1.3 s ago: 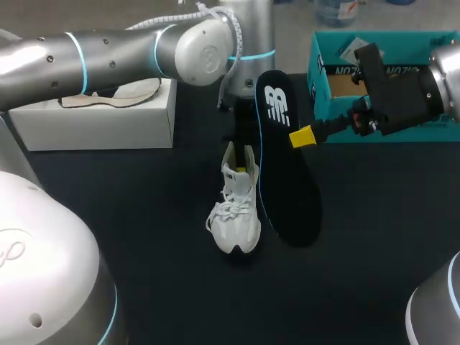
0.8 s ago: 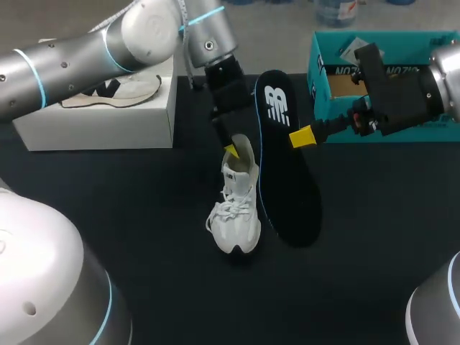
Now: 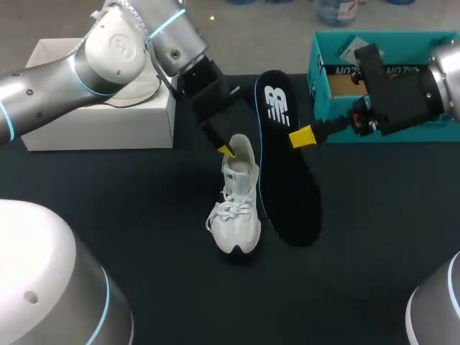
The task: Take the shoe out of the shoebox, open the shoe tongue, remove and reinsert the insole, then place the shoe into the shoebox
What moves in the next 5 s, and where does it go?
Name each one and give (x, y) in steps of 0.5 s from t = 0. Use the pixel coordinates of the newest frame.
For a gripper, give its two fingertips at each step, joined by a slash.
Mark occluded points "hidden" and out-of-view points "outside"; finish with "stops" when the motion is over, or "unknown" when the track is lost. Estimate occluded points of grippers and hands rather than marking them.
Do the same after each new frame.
black and blue insole: (287, 162) (290, 150) (292, 139) (295, 128) (298, 121) (299, 108) (290, 97) (286, 98) (277, 96) (268, 94) (261, 93)
robot's left gripper: (269, 133)/(237, 155) (278, 109)/(249, 135) (274, 85)/(252, 117) (264, 80)/(249, 115) (264, 74)/(254, 110) (271, 79)/(263, 113) (273, 78)/(270, 110) (279, 86)/(277, 101) (285, 93)/(285, 95) (274, 91)/(273, 94) (262, 89)/(262, 91)
robot's right gripper: (292, 142)/(292, 141) (292, 141)/(292, 141) (312, 109)/(312, 109) (310, 104)/(310, 104) (315, 105)/(315, 106) (314, 81)/(314, 81) (299, 68)/(299, 69) (293, 73)/(294, 73) (292, 73)/(292, 73) (299, 54)/(300, 79) (309, 64)/(308, 100)

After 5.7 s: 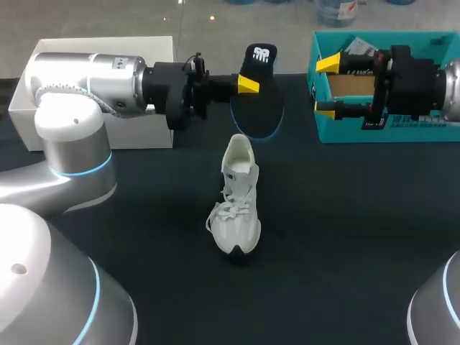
black and blue insole: (258, 93) (257, 89) (255, 90) (256, 81) (251, 78) (246, 77) (246, 82) (248, 89) (254, 102) (263, 111) (271, 113)
robot's left gripper: (258, 89)/(258, 92) (258, 82)/(258, 85) (253, 86)/(252, 89) (255, 81)/(254, 84) (251, 75)/(251, 77) (246, 75)/(247, 75) (247, 74)/(247, 74) (248, 75)/(249, 73) (253, 88)/(253, 86) (264, 98)/(264, 96) (272, 98)/(272, 96)
robot's right gripper: (316, 69)/(315, 104) (316, 69)/(315, 104) (316, 70)/(315, 105) (316, 70)/(315, 105) (316, 70)/(315, 105) (316, 70)/(315, 105) (316, 70)/(315, 105) (316, 70)/(315, 105) (316, 70)/(315, 105) (314, 51)/(324, 90) (298, 40)/(324, 80)

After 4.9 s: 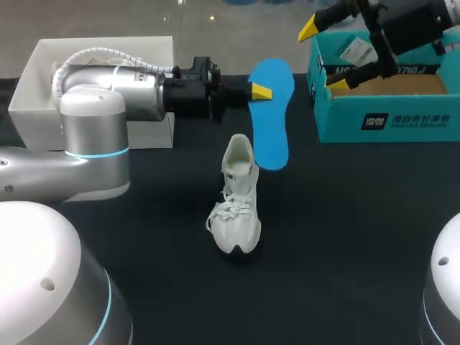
black and blue insole: (271, 112) (270, 115) (267, 118) (266, 117) (264, 116) (262, 116) (260, 115) (258, 116) (255, 117) (251, 113) (248, 109)
robot's left gripper: (271, 98)/(271, 96) (270, 102)/(270, 99) (268, 104)/(268, 102) (267, 104)/(267, 101) (265, 103)/(265, 100) (260, 102)/(260, 99) (260, 102)/(261, 100) (260, 102)/(260, 100) (254, 102)/(254, 100) (248, 98)/(248, 96) (248, 95)/(248, 93)
robot's right gripper: (300, 41)/(324, 82) (290, 38)/(325, 71) (275, 40)/(319, 61) (258, 50)/(305, 63) (240, 67)/(287, 72) (235, 72)/(283, 76) (235, 73)/(283, 78) (235, 73)/(283, 78) (244, 55)/(289, 68) (272, 56)/(309, 78) (285, 67)/(309, 94)

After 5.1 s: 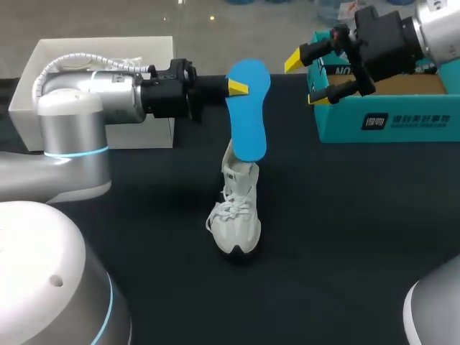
black and blue insole: (248, 109) (247, 108) (247, 104) (248, 98) (247, 94) (246, 88) (245, 80) (242, 70) (239, 61) (238, 72) (237, 79)
robot's left gripper: (248, 94)/(248, 91) (247, 92)/(247, 90) (248, 94)/(248, 91) (248, 88)/(248, 86) (245, 82)/(245, 81) (244, 81)/(244, 82) (246, 80)/(245, 81) (241, 70)/(241, 71) (240, 65)/(240, 68) (239, 74)/(239, 78) (237, 78)/(237, 81)
robot's right gripper: (286, 70)/(307, 98) (297, 83)/(306, 112) (305, 85)/(303, 113) (303, 81)/(303, 109) stops

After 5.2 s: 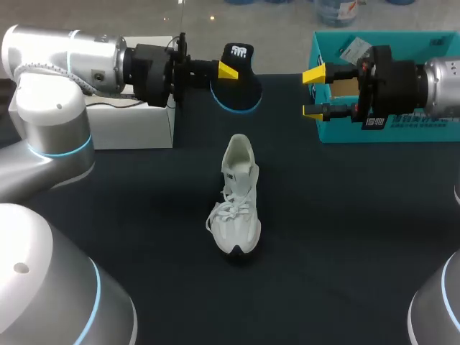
black and blue insole: (236, 80) (241, 85) (253, 85) (261, 83) (264, 82) (268, 82) (275, 81) (278, 73) (277, 59) (271, 47) (265, 41)
robot's left gripper: (237, 77)/(237, 80) (238, 84)/(238, 86) (253, 86)/(253, 88) (265, 83)/(265, 86) (267, 78)/(267, 80) (268, 80)/(268, 83) (243, 56)/(240, 82) (204, 49)/(195, 80) (166, 49)/(153, 77) (142, 53)/(129, 78) (136, 55)/(124, 77)
robot's right gripper: (302, 80)/(303, 109) (302, 80)/(303, 109) (288, 67)/(290, 93) (274, 74)/(276, 87) (273, 82)/(273, 90) (272, 87)/(272, 88) (278, 85)/(278, 87) (283, 83)/(283, 85) (281, 66)/(281, 68) (275, 55)/(275, 56) (267, 49)/(268, 50)

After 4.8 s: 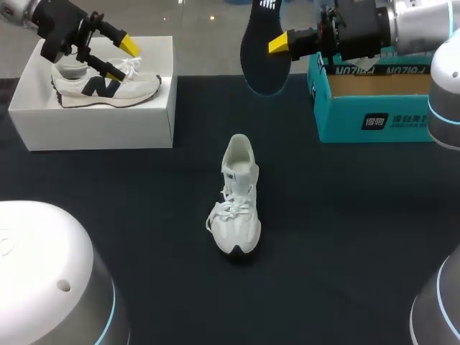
black and blue insole: (265, 42) (263, 40) (262, 38) (259, 37) (255, 42) (250, 48) (245, 53) (239, 58) (230, 82) (226, 88) (222, 97)
robot's right gripper: (270, 50)/(270, 51) (266, 47)/(266, 49) (264, 42)/(265, 43) (264, 42)/(265, 43) (268, 46)/(269, 47) (252, 65)/(252, 65) (252, 62)/(253, 62) (243, 74)/(244, 74) (234, 98)/(235, 98) (229, 106)/(230, 106) (222, 112)/(223, 112)

